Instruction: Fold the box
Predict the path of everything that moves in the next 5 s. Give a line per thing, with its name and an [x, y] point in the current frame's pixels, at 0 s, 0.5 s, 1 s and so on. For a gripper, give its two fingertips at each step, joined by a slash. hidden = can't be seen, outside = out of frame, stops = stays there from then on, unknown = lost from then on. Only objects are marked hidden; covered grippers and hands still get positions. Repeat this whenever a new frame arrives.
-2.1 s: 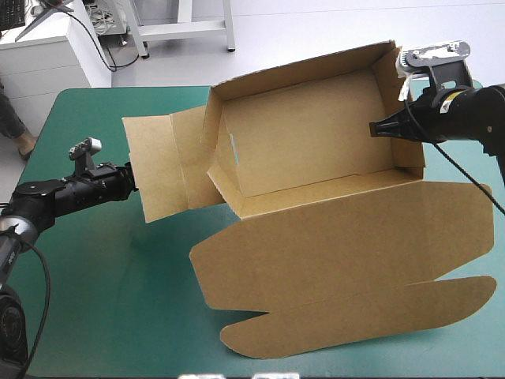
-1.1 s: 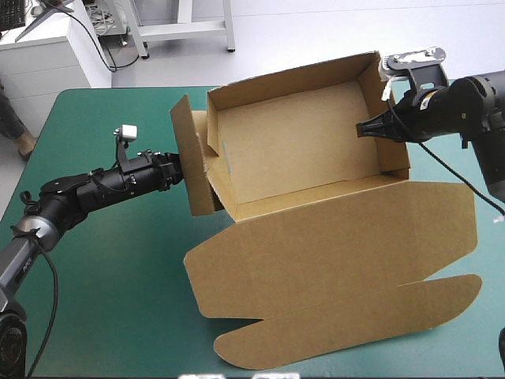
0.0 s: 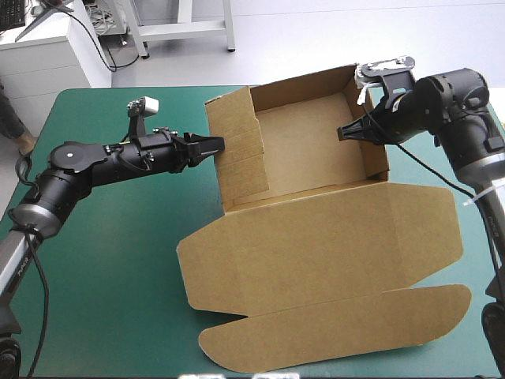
brown cardboard box: [319, 223] [308, 229] [303, 228] [302, 228] [299, 227] [300, 225] [307, 222] [301, 226] [259, 246] [259, 233] [266, 233]
left gripper: [223, 141]/[223, 147] [207, 160]/[208, 166] [204, 157]/[205, 164] [206, 158]/[208, 166] [208, 158]/[211, 166] [208, 156]/[211, 165] [205, 152]/[206, 165] [202, 156]/[199, 163] [192, 159]/[184, 161] [195, 157]/[189, 159] [207, 168]/[192, 167]
right gripper: [365, 133]/[373, 132] [339, 139]/[347, 137] [330, 137]/[338, 136] [326, 136]/[334, 134] [323, 135]/[331, 133] [323, 133]/[331, 131] [329, 130]/[337, 128] [328, 132]/[336, 131] [313, 159]/[320, 159] [310, 158]/[317, 157] [307, 154]/[319, 152]

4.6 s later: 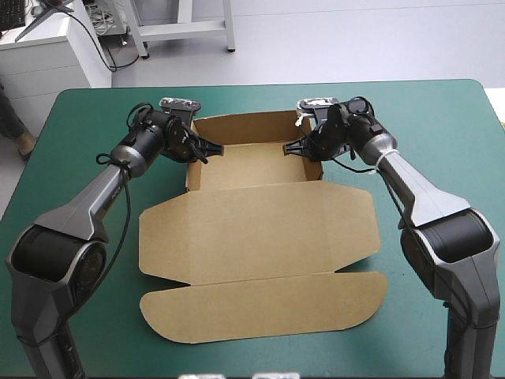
brown cardboard box: [260, 230] [269, 234] [272, 232] [271, 231] [271, 231] [301, 216] [389, 203] [428, 200] [433, 201] stops
left gripper: [196, 157]/[190, 158] [212, 172]/[193, 170] [210, 142]/[192, 142] [157, 109]/[145, 127] [109, 214]/[109, 252] [90, 300]/[99, 349] [85, 316]/[98, 366] stops
right gripper: [309, 157]/[316, 156] [307, 153]/[320, 150] [308, 138]/[323, 137] [309, 133]/[325, 134] [310, 154]/[323, 152] [342, 152]/[350, 151] [454, 155]/[459, 155] [501, 158]/[503, 161] [501, 160]/[503, 164] [500, 94]/[503, 101] [423, 108]/[433, 133]

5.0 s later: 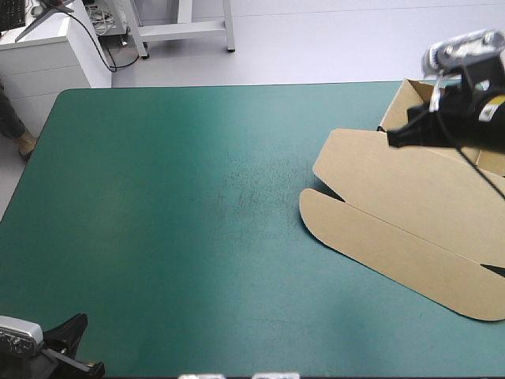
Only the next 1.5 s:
right gripper: [413, 113]/[423, 141] [418, 239]/[410, 282] [420, 290]/[407, 340] [420, 294]/[406, 346]

